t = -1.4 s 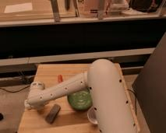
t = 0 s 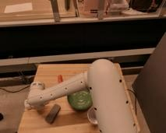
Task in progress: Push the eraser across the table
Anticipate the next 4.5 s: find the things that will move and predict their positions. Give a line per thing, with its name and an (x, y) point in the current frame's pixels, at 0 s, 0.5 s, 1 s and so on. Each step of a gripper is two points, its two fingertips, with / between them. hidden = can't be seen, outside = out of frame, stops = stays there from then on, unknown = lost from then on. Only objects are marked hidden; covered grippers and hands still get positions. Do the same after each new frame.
dark gray eraser: (53, 114) (53, 114) (53, 114) (53, 114) (53, 114) (53, 114) (53, 114) (54, 116) (56, 117) (58, 118)
robot's right gripper: (40, 109)/(39, 109) (40, 109)/(39, 109) (43, 108)/(42, 108) (45, 107)/(44, 107) (47, 107)/(46, 107) (48, 108)/(47, 108) (49, 110)/(48, 110) (49, 112)/(48, 112) (51, 114)/(50, 114) (53, 116)/(52, 116)

